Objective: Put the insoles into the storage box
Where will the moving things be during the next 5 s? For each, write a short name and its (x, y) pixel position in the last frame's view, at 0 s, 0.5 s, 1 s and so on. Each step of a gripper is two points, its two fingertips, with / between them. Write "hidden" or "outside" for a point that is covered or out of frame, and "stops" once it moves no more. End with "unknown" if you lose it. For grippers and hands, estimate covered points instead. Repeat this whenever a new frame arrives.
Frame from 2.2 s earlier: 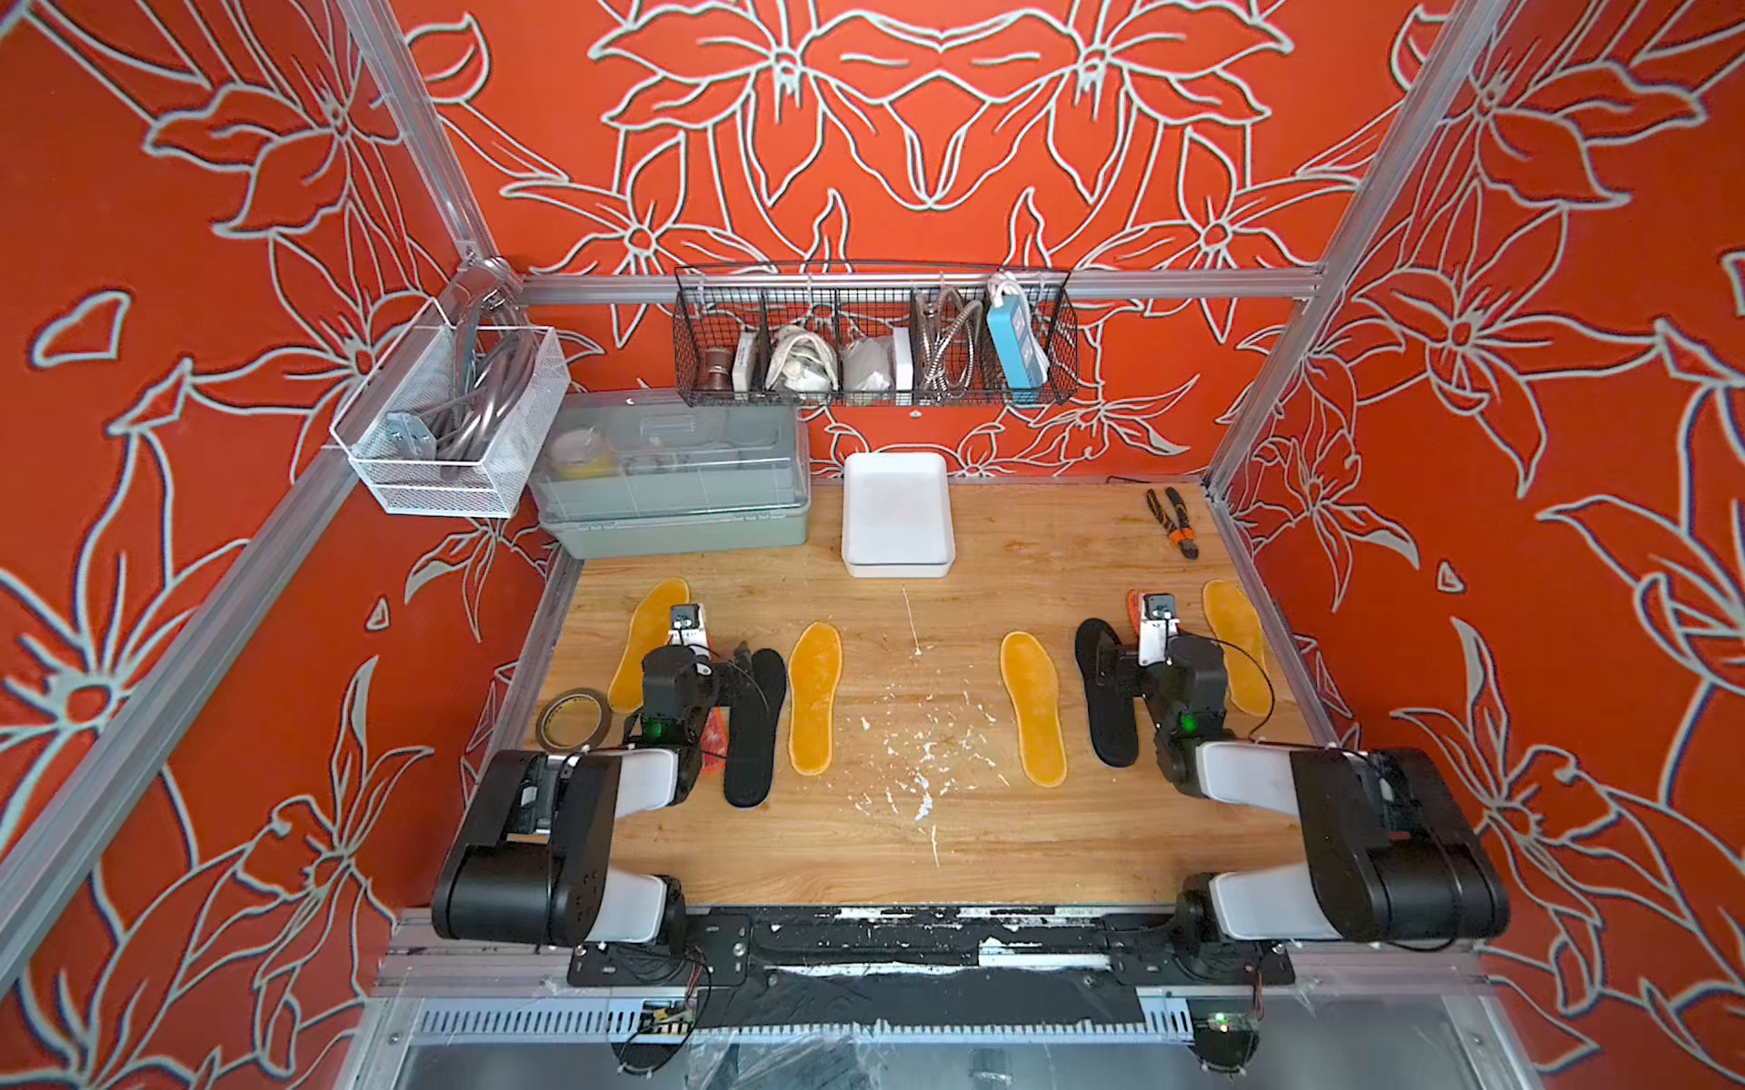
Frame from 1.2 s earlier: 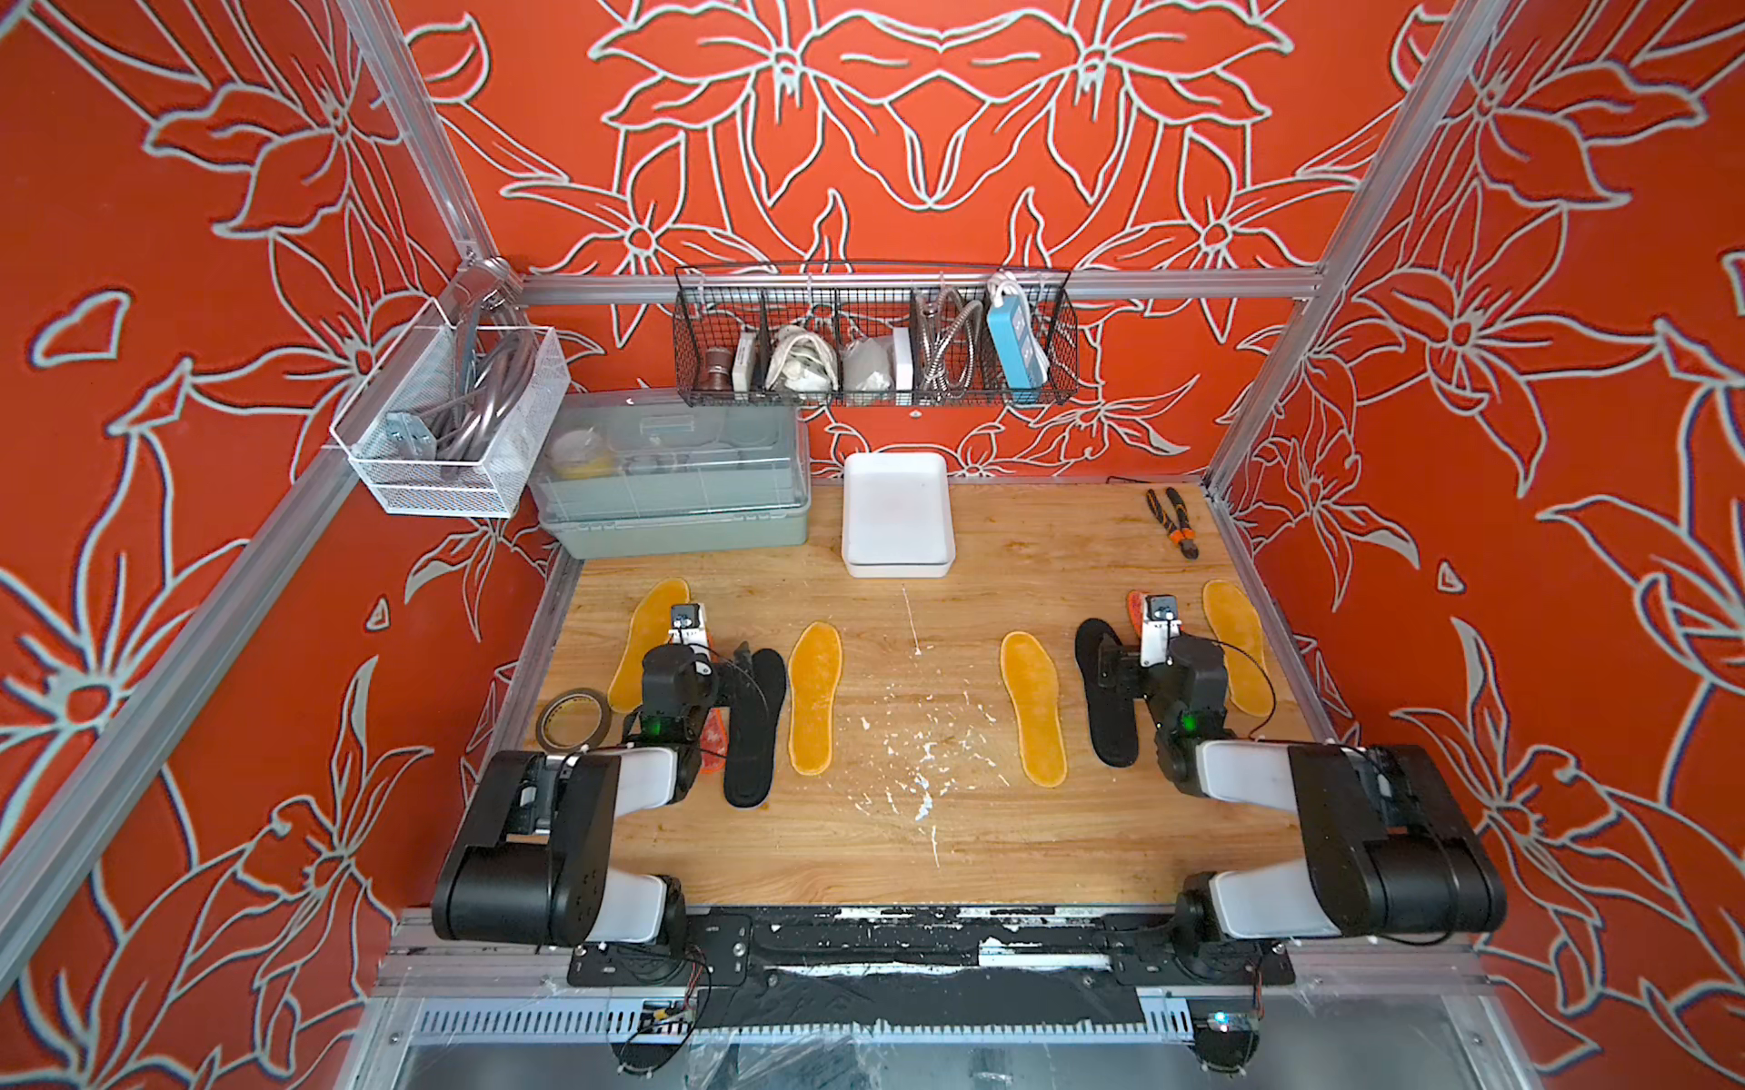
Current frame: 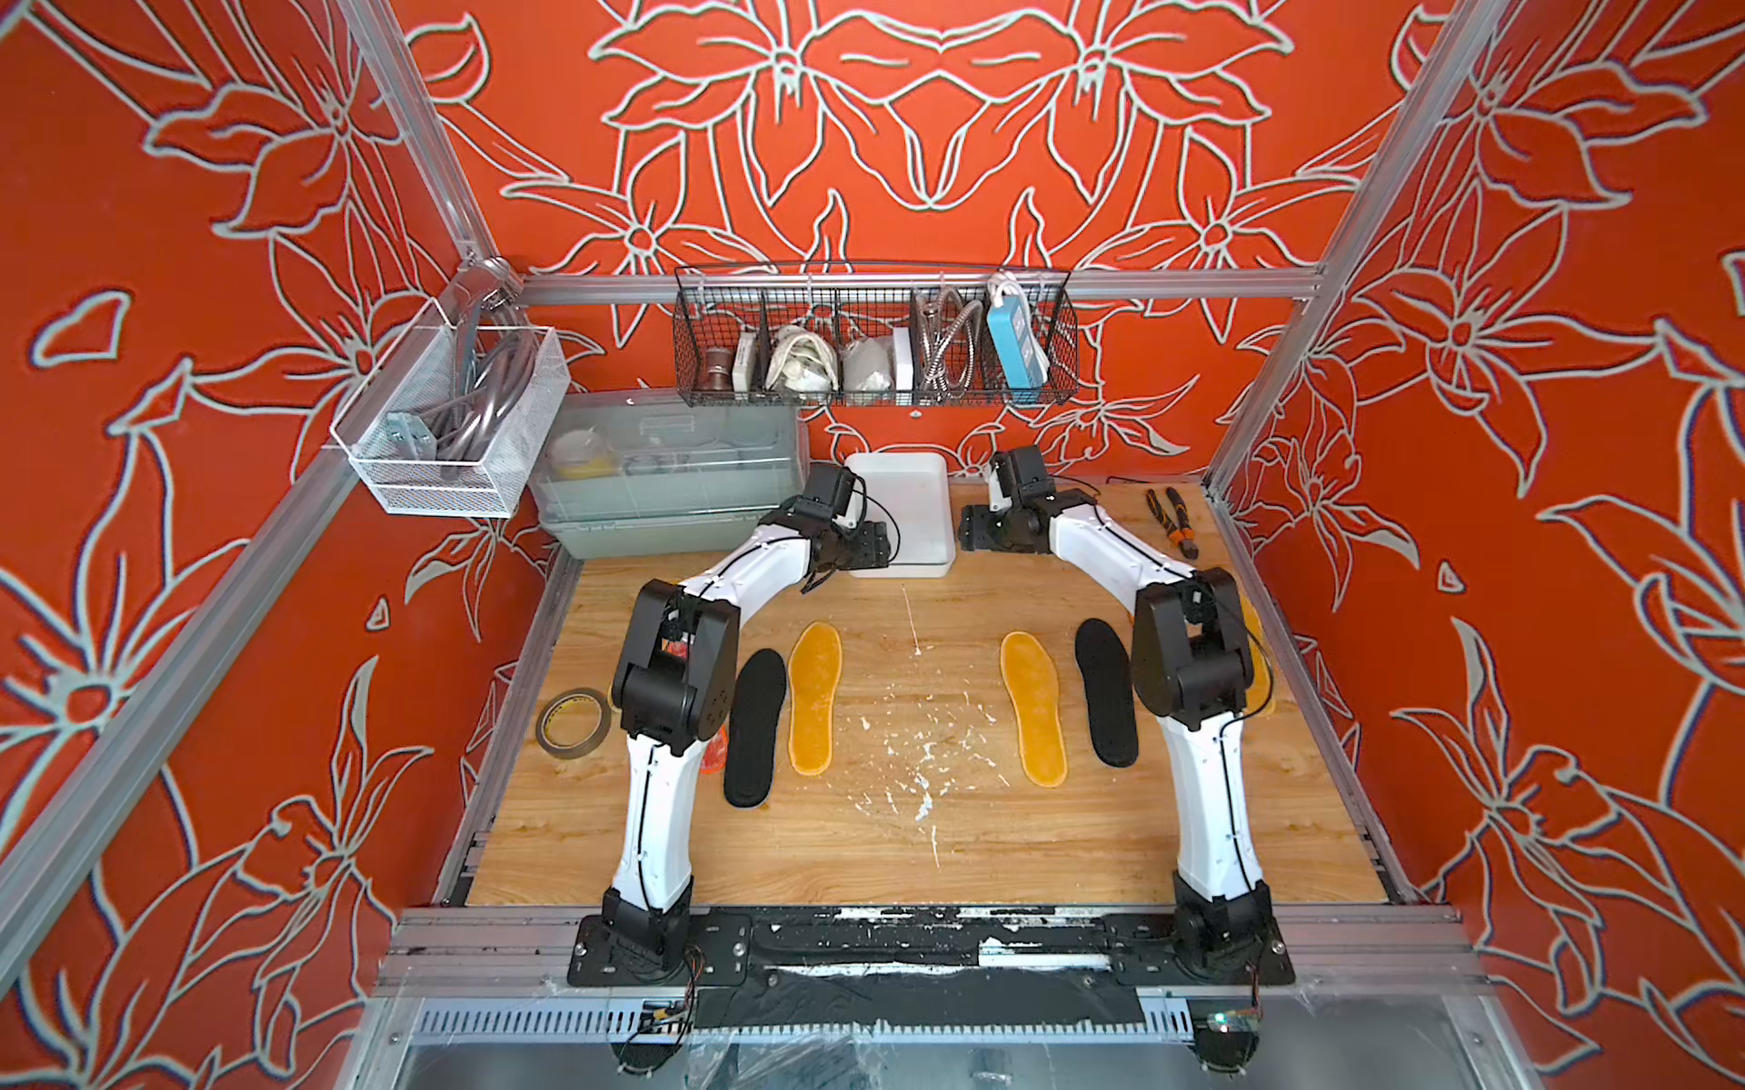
white storage box: (897, 512) (902, 512) (907, 513) (916, 540) (920, 625) (925, 676) stops
left gripper: (886, 529)/(883, 559) (878, 537)/(875, 557) (874, 544)/(870, 558) (877, 576)/(871, 589) (880, 679)/(874, 693) (882, 741)/(876, 754) (883, 749)/(878, 763) (877, 748)/(873, 770) (848, 722)/(844, 759) (827, 705)/(822, 746) (819, 704)/(815, 742)
right gripper: (963, 512)/(963, 545) (959, 519)/(961, 540) (956, 525)/(960, 539) (961, 556)/(966, 570) (975, 657)/(980, 670) (980, 719)/(985, 734) (976, 733)/(982, 749) (973, 725)/(982, 753) (980, 701)/(995, 743) (986, 696)/(1005, 745) (984, 708)/(1008, 759)

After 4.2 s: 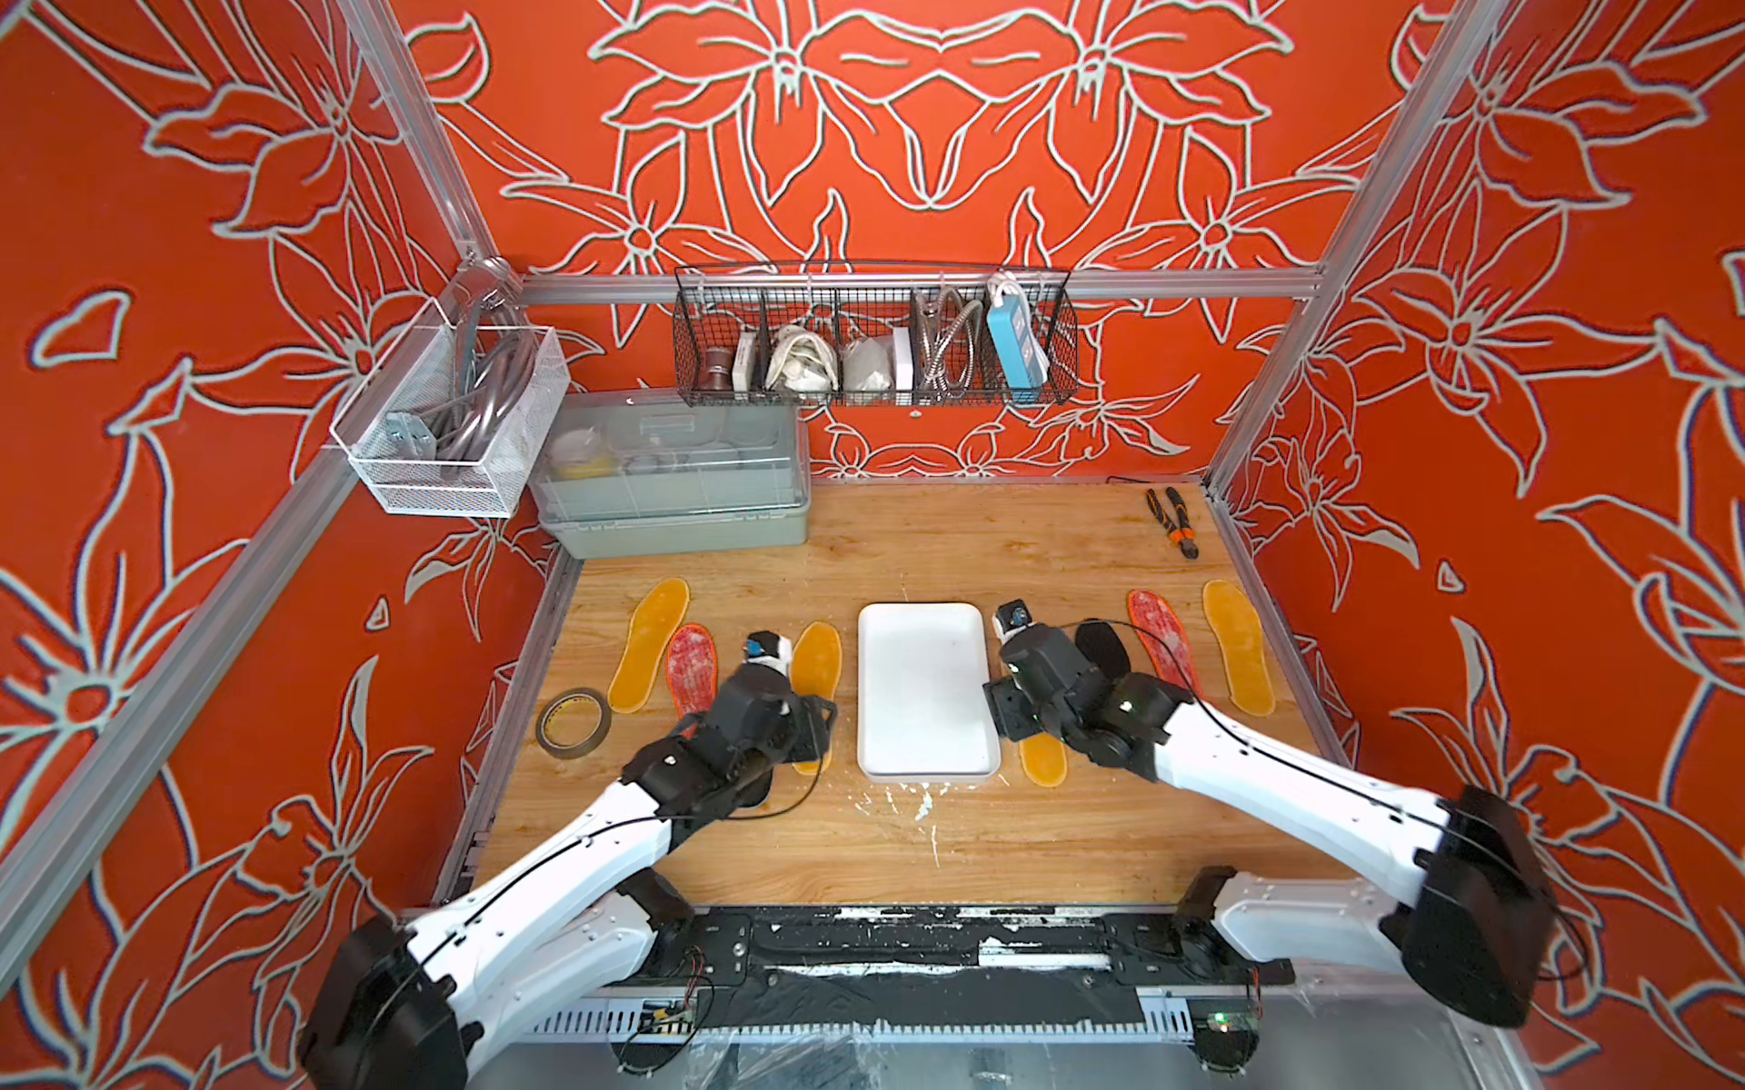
left gripper: (832, 706)/(826, 749) (824, 705)/(819, 745) (816, 704)/(812, 740) (812, 703)/(810, 736) (812, 698)/(810, 725) (807, 692)/(807, 725) (822, 690)/(820, 717) (825, 670)/(823, 696) (808, 670)/(807, 702) (820, 670)/(820, 701) (832, 673)/(828, 696)
right gripper: (987, 689)/(1003, 736) (985, 701)/(1006, 750) (983, 713)/(1009, 765) stops

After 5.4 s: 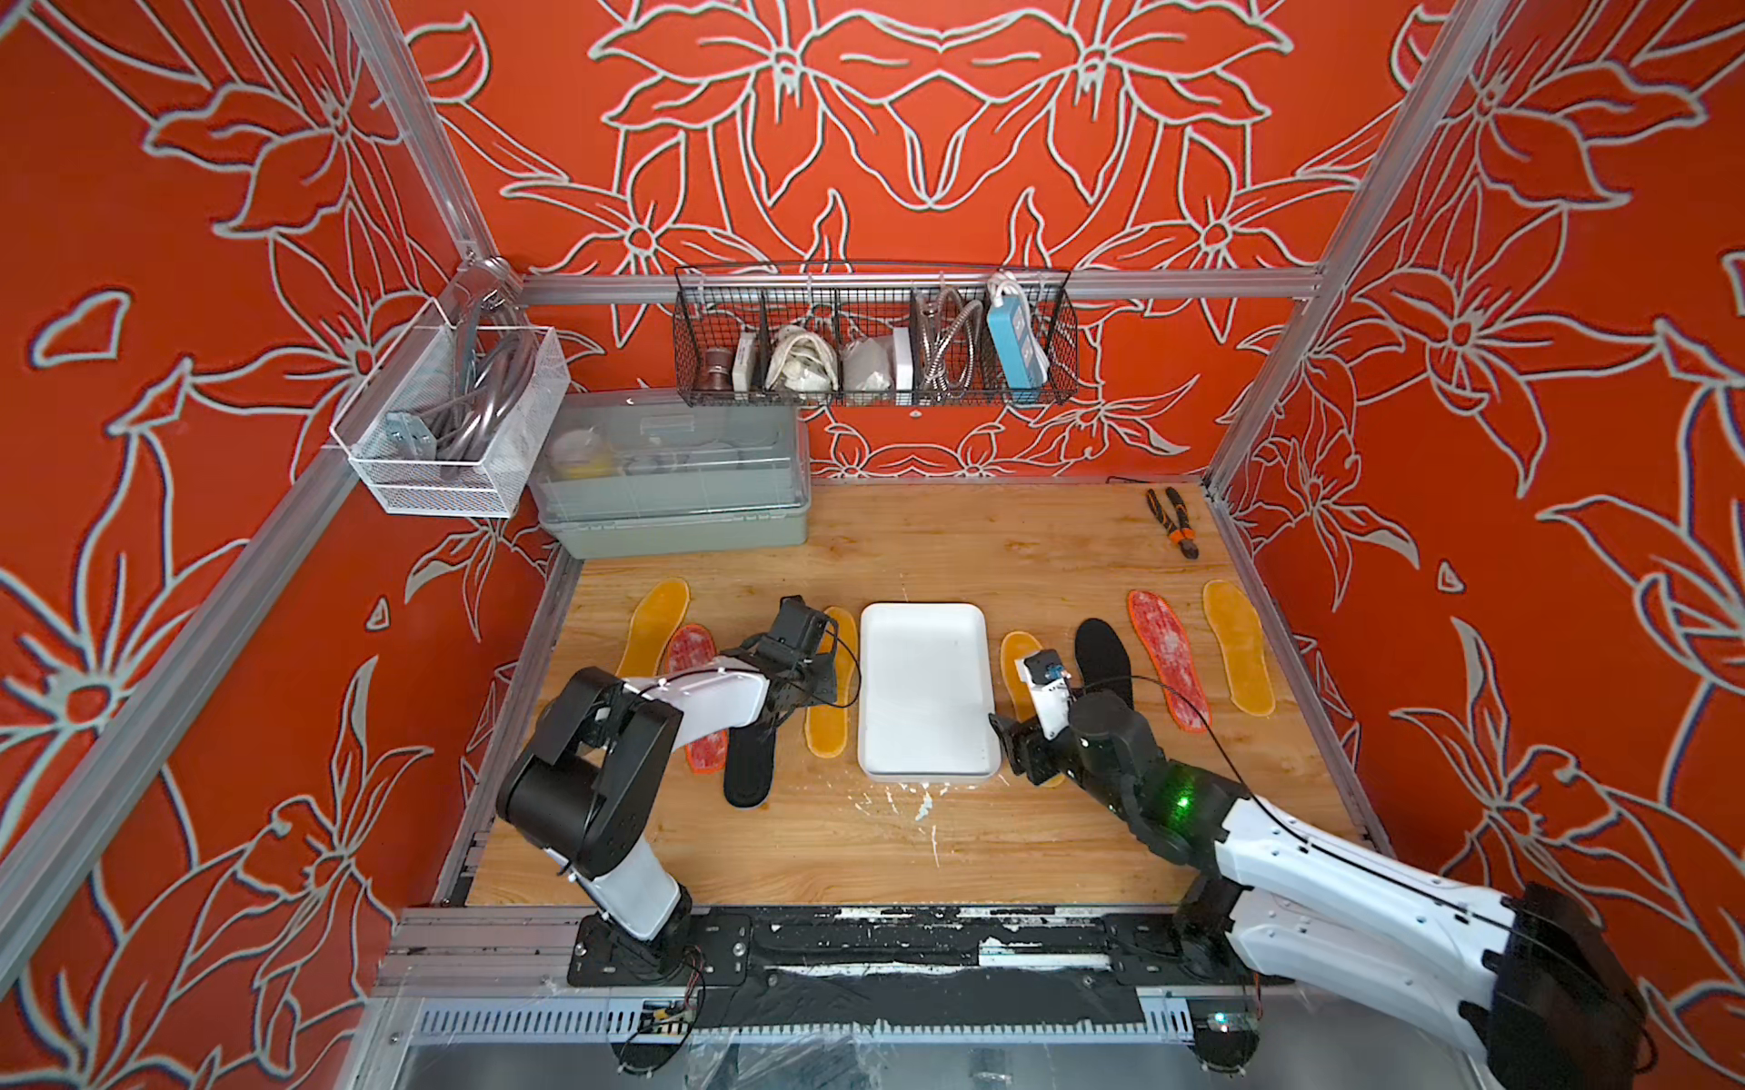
yellow insole: (832, 681) (817, 677) (845, 680) (887, 684) stops
left gripper: (829, 681)/(826, 692) (808, 683)/(808, 694) (832, 687)/(832, 697) (871, 689)/(871, 699) (890, 686)/(890, 696) (896, 680)/(894, 701) (897, 679)/(894, 707) (888, 696)/(877, 738) (898, 740)/(863, 788) (913, 765)/(867, 809) (913, 763)/(867, 809)
right gripper: (990, 717)/(1017, 774) (990, 717)/(1017, 774) (1003, 710)/(1025, 770) (1017, 704)/(1033, 767) (1017, 708)/(1032, 770) (1017, 711)/(1031, 771) (1015, 711)/(1031, 771) (1023, 680)/(1036, 729) (1039, 668)/(1042, 706) (1041, 679)/(1041, 709) (1042, 692)/(1042, 706)

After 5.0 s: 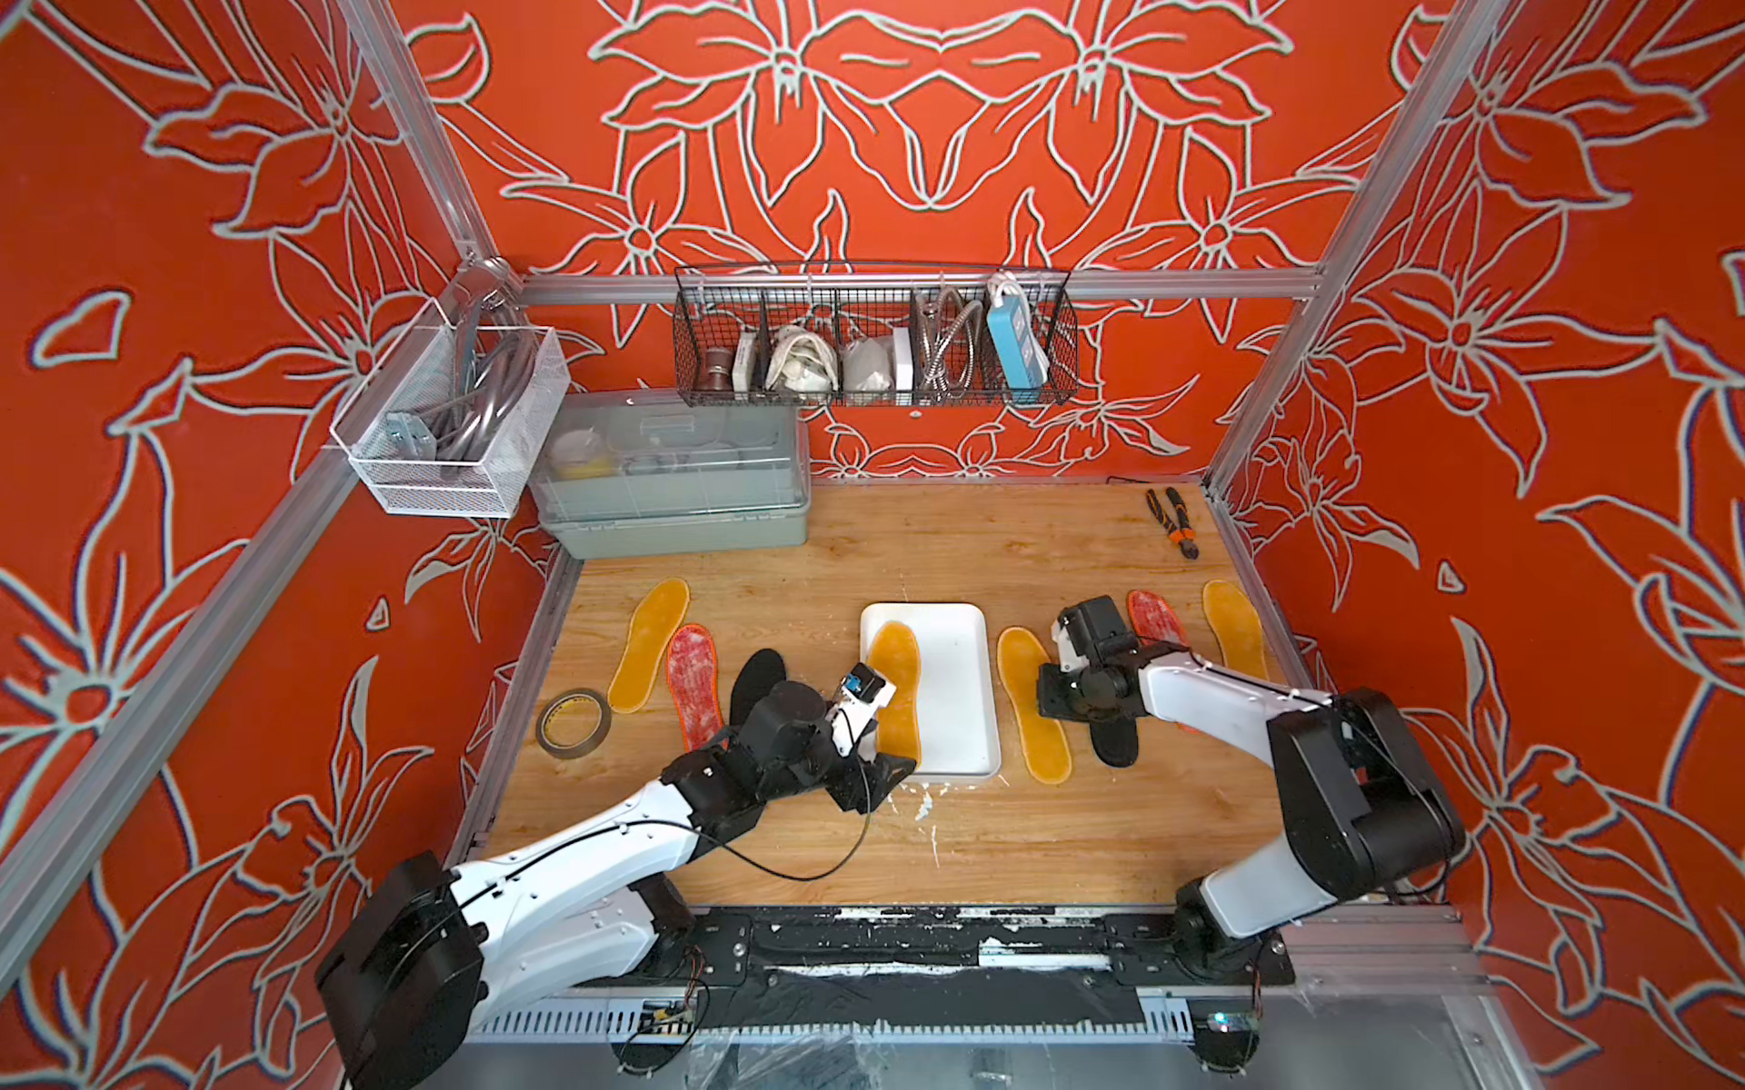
yellow insole: (1033, 703) (1039, 703) (1039, 689) (1001, 683) (969, 678) (962, 677) (958, 680) stops
left gripper: (913, 763)/(867, 809) (913, 763)/(864, 809) (911, 766)/(862, 815) (897, 755)/(854, 807) (886, 747)/(848, 801) (886, 747)/(848, 801) (886, 747)/(848, 801) (886, 747)/(848, 801) (886, 747)/(848, 801) (860, 727)/(833, 782) (792, 694)/(781, 740)
right gripper: (1042, 692)/(1042, 706) (1050, 695)/(1050, 706) (1055, 687)/(1055, 698) (1013, 679)/(1013, 690) (976, 673)/(976, 684) (967, 672)/(967, 683) (965, 668)/(965, 681) (971, 658)/(974, 681) (953, 668)/(956, 694) (953, 648)/(960, 684) (996, 698)/(1015, 744)

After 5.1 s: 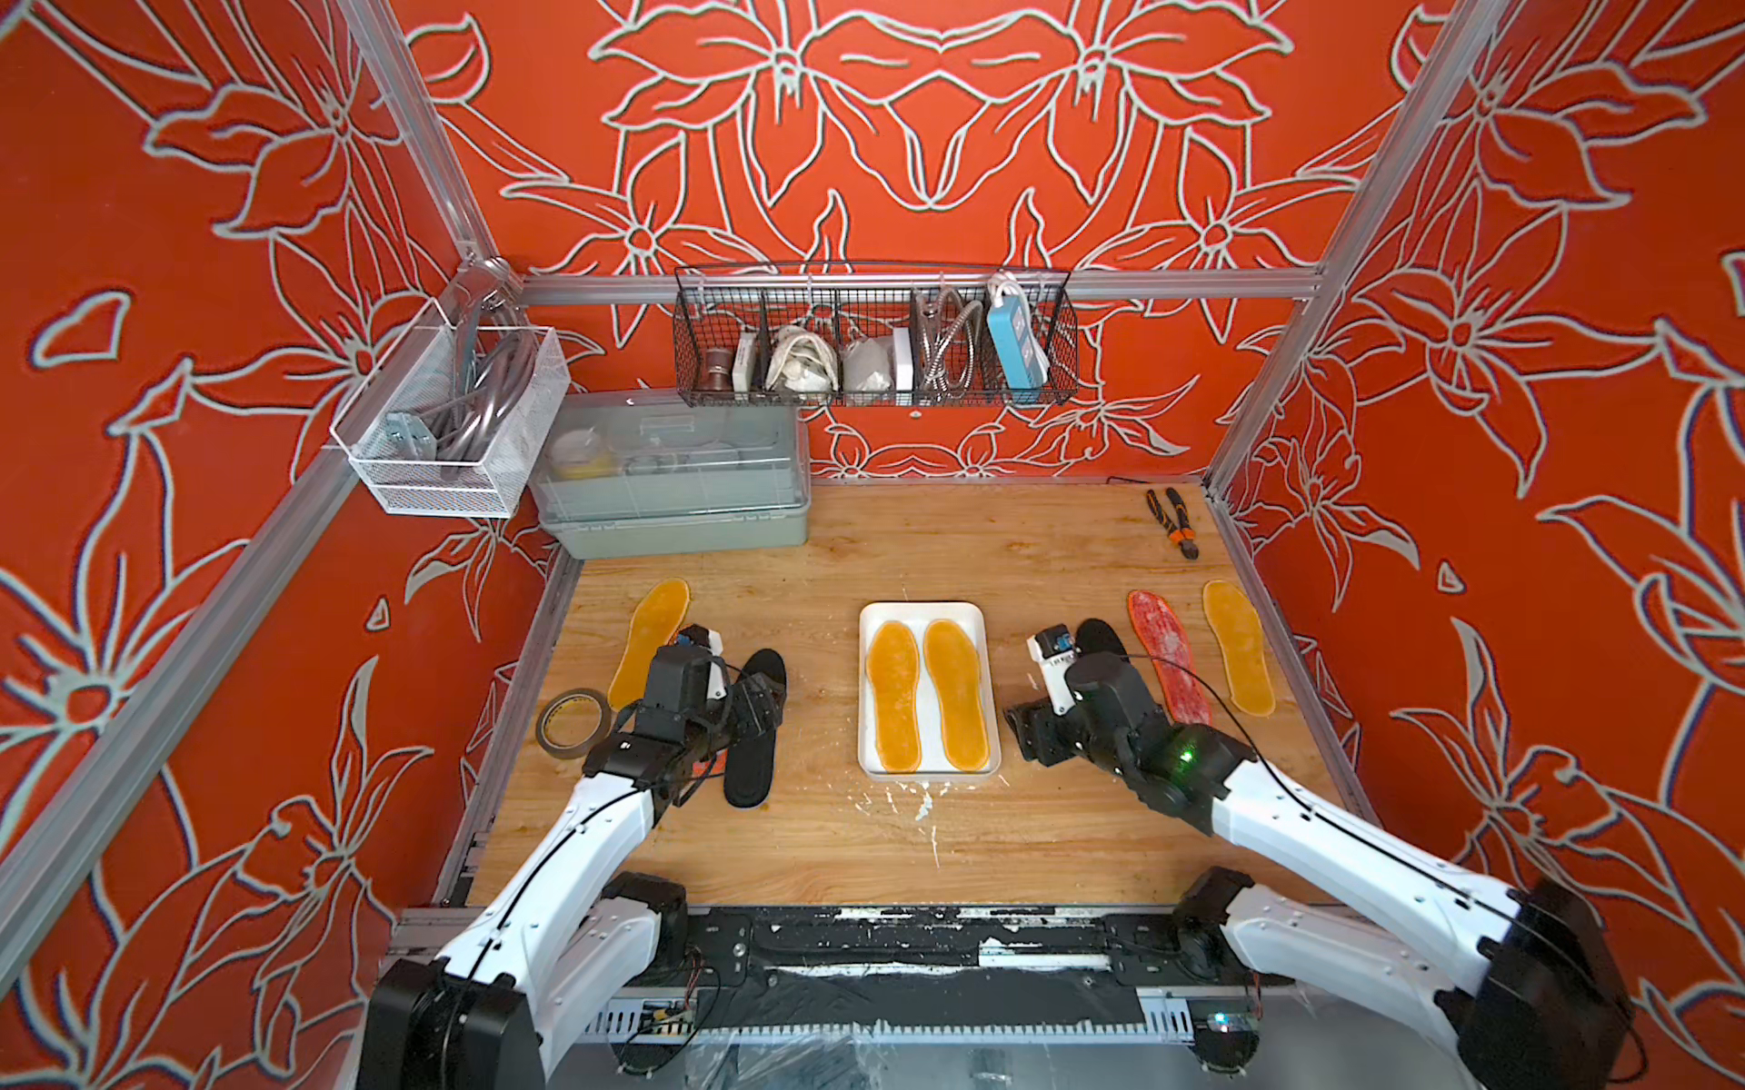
black insole: (753, 725) (753, 725) (757, 725) (776, 721) (782, 719) (782, 719) (782, 719) (782, 719) (792, 718) (801, 715) (806, 711)

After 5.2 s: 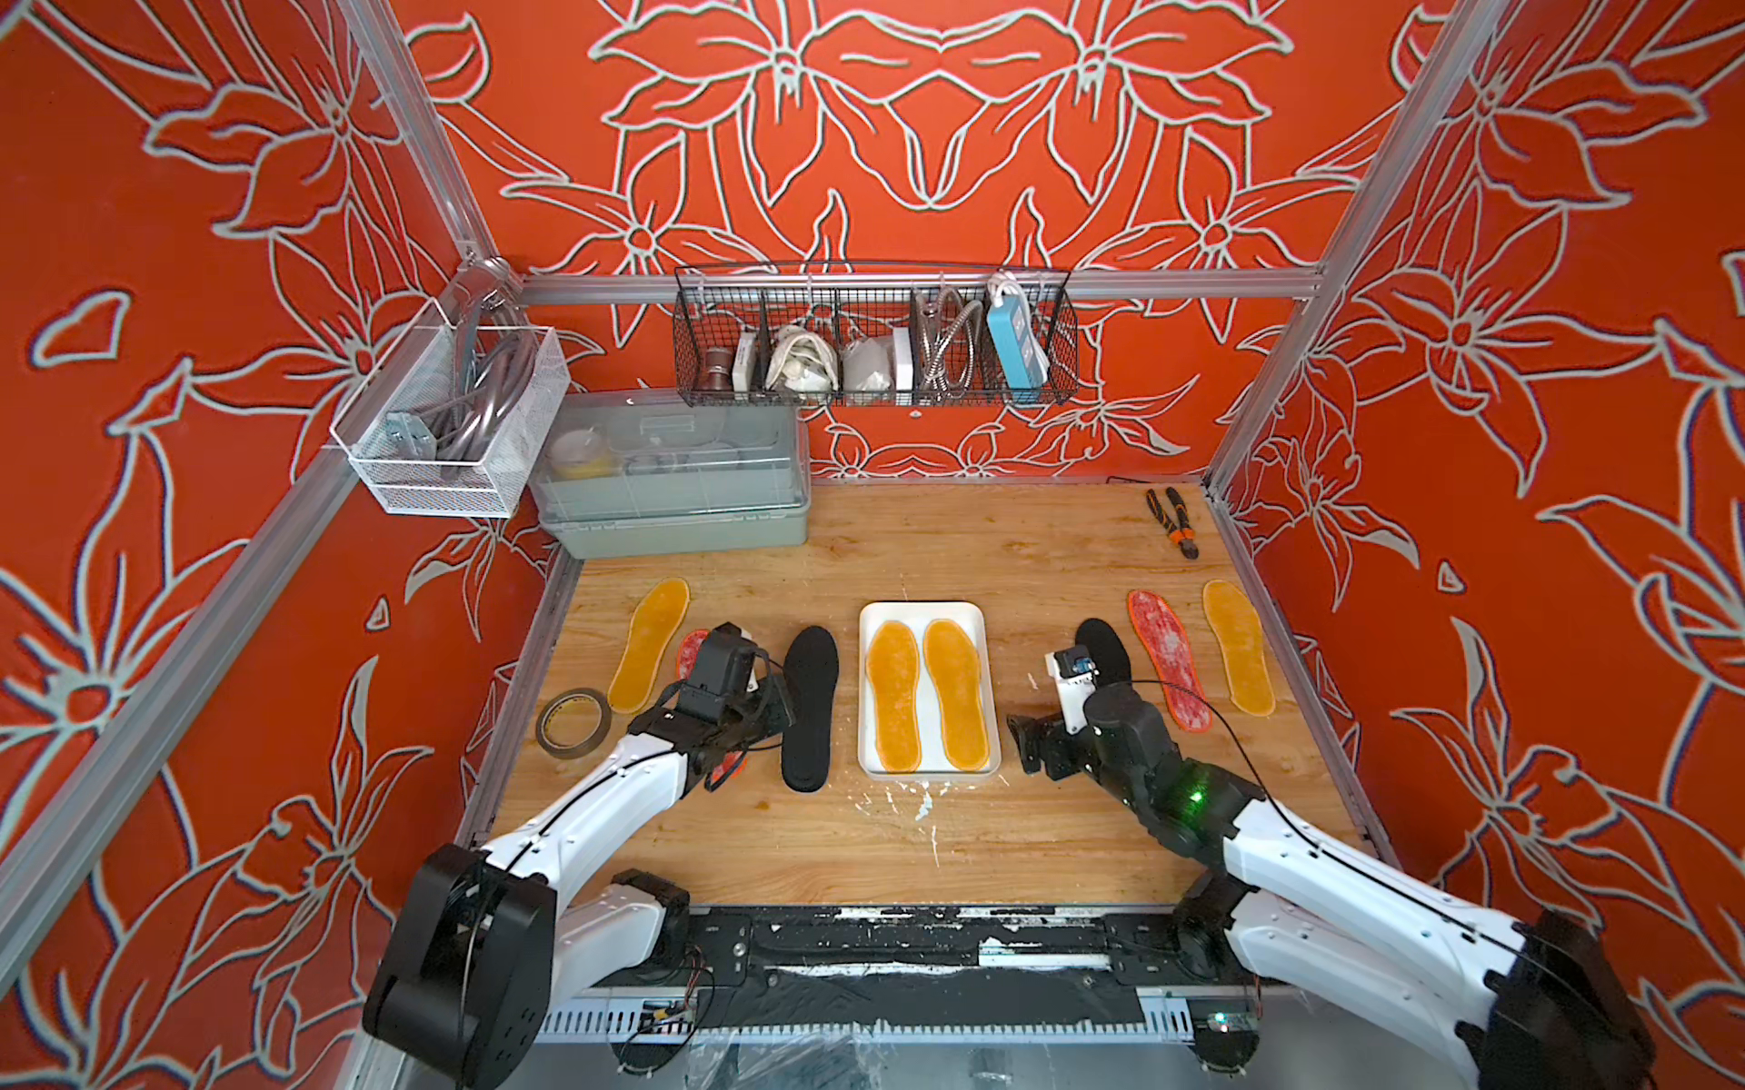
black insole: (807, 708) (809, 703) (834, 697) (867, 690) (883, 687) (892, 687) stops
left gripper: (788, 708)/(788, 719) (785, 708)/(785, 719) (808, 705)/(808, 716) (843, 698)/(843, 709) (863, 694)/(863, 705) (875, 692)/(875, 703) (880, 680)/(876, 706) (892, 678)/(877, 719) (920, 734)/(876, 782) (929, 760)/(881, 801) (927, 758)/(881, 801)
right gripper: (1006, 719)/(1025, 771) (1008, 715)/(1027, 770) (1009, 714)/(1028, 768) (1009, 714)/(1028, 768) (1010, 714)/(1028, 768) (1012, 714)/(1028, 768) (1022, 701)/(1036, 755) (1058, 673)/(1063, 721) (1112, 656)/(1107, 693) (1112, 672)/(1110, 700) (1112, 684)/(1112, 698)

